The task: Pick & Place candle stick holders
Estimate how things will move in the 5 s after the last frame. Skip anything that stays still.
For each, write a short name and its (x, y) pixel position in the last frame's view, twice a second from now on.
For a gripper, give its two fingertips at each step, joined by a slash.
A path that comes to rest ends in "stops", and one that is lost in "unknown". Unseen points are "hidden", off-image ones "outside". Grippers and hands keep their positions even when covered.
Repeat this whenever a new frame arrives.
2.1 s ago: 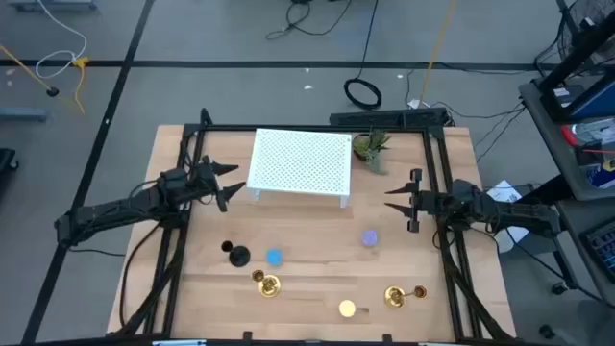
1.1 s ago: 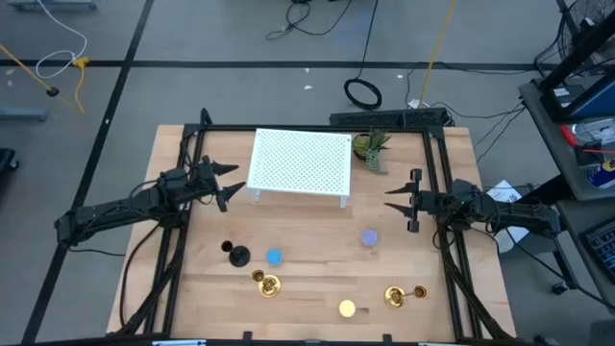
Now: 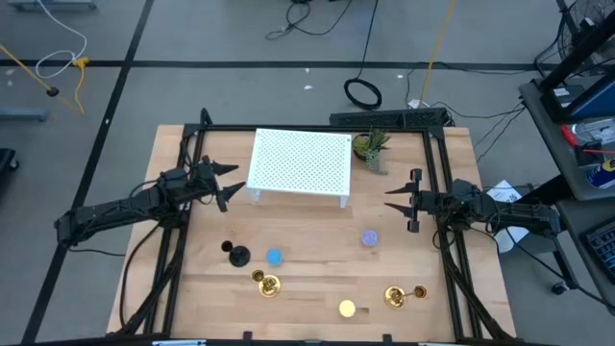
robot's left gripper: (239, 167)/(245, 183) (239, 167)/(245, 183) (239, 167)/(245, 183) (239, 167)/(245, 183) (239, 167)/(245, 183) (239, 167)/(245, 183) (239, 167)/(245, 183) (239, 167)/(245, 183) (237, 160)/(243, 176) (242, 177)/(240, 195) (233, 227)/(226, 236)

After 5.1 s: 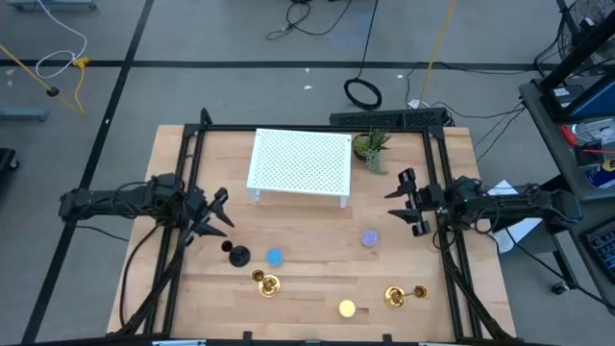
black candlestick holder: (236, 254) (236, 254) (236, 254) (238, 253) (242, 235) (250, 194) (258, 157) (264, 142) (267, 133) stops
robot's left gripper: (234, 228)/(227, 237) (235, 238)/(222, 254) (240, 240)/(229, 256) (238, 247)/(233, 254) (242, 231)/(241, 234) (237, 179)/(237, 183) (255, 137)/(257, 141) (264, 122)/(267, 124) (267, 120)/(269, 123) (262, 122)/(271, 131) (256, 145)/(263, 160)

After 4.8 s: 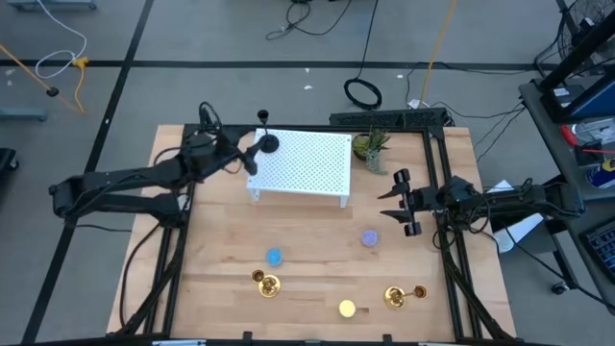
gold candlestick holder: (266, 284) (266, 284) (266, 284) (267, 282) (270, 279) (293, 248) (309, 197) (304, 148) (296, 133) (295, 137) (294, 139)
robot's left gripper: (254, 128)/(265, 140) (258, 187)/(257, 204) (264, 238)/(254, 254) (272, 278)/(258, 291) (275, 283)/(273, 285) (298, 251)/(298, 253) (319, 189)/(319, 190) (309, 141)/(309, 141) (300, 125)/(300, 125) (299, 127)/(300, 128) (300, 127)/(304, 130)

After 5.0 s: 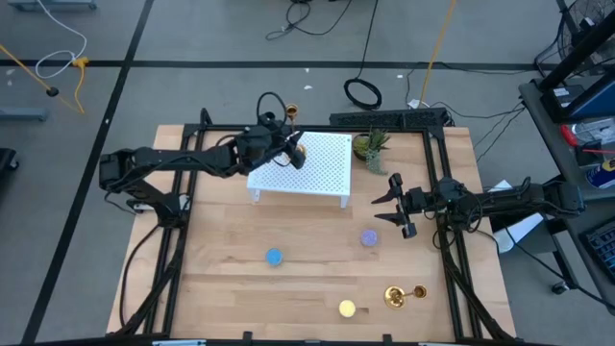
robot's left gripper: (300, 127)/(304, 130) (299, 125)/(306, 133) (294, 129)/(303, 139) (286, 137)/(294, 147) (280, 136)/(289, 146) (260, 146)/(267, 158) (245, 147)/(252, 159) stops
robot's right gripper: (375, 216)/(372, 204) (375, 216)/(372, 204) (375, 216)/(372, 204) (374, 214)/(372, 202) (368, 197)/(369, 186) (323, 177)/(326, 167) (302, 150)/(306, 142) (291, 144)/(295, 137) (296, 134)/(296, 133) stops

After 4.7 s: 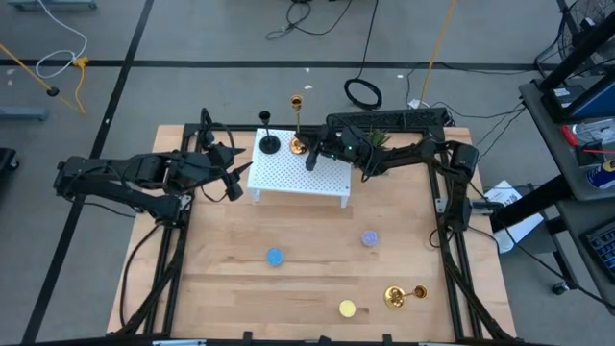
robot's right gripper: (296, 135)/(296, 134) (296, 138)/(296, 137) (299, 138)/(300, 137) (300, 140)/(301, 138) (301, 143)/(306, 136) (324, 163)/(329, 152) (372, 234)/(368, 222) (405, 273)/(395, 266) (416, 282)/(406, 275) (421, 292)/(411, 286) (413, 303)/(402, 296)

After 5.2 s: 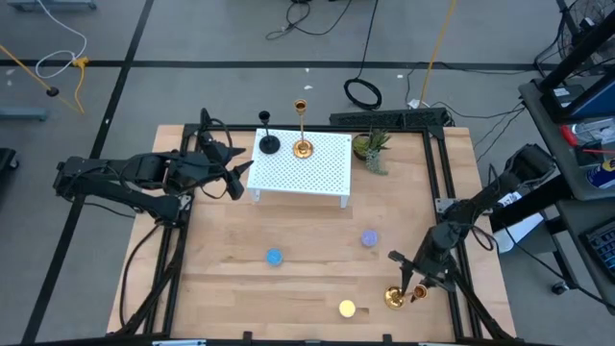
gold candlestick holder: (404, 295) (393, 286) (356, 223) (337, 159) (340, 138) stops
robot's left gripper: (246, 149)/(253, 160) (246, 149)/(253, 160) (246, 149)/(253, 161) (245, 150)/(252, 162) (245, 150)/(252, 162) (246, 150)/(252, 162) (246, 150)/(252, 162) (250, 172)/(253, 185) (263, 225)/(261, 238) (258, 231)/(258, 241) (261, 237)/(262, 247)
robot's right gripper: (411, 303)/(402, 298) (396, 290)/(395, 289) (351, 231)/(351, 230) (334, 150)/(335, 149) (339, 128)/(340, 127) (337, 125)/(338, 124) (335, 126)/(340, 121) (342, 133)/(349, 124) (344, 140)/(352, 131) (340, 149)/(347, 140) (339, 153)/(345, 144)

